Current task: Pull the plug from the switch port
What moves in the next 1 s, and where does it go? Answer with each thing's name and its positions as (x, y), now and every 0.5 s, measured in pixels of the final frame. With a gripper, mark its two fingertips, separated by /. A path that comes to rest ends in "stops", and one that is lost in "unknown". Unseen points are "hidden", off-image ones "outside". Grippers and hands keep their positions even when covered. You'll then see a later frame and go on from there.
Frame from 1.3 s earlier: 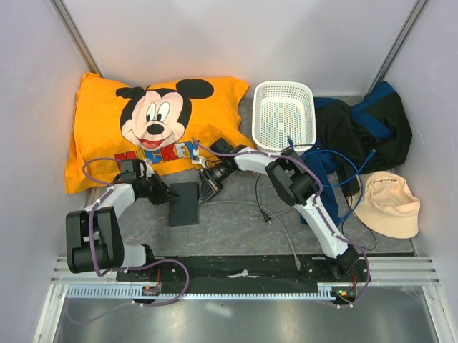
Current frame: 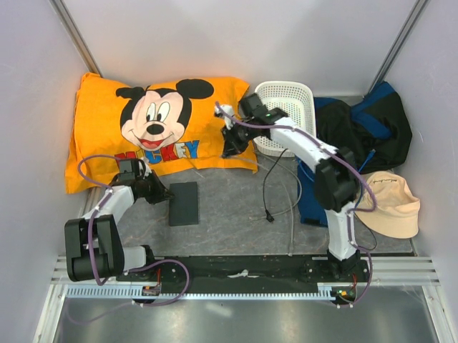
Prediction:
grey ethernet cable: (282, 186) (330, 182) (335, 187)
black power cord: (268, 176) (322, 179) (321, 183)
robot's right gripper: (225, 156)/(225, 155) (313, 115)/(313, 115) (324, 114)/(346, 111)

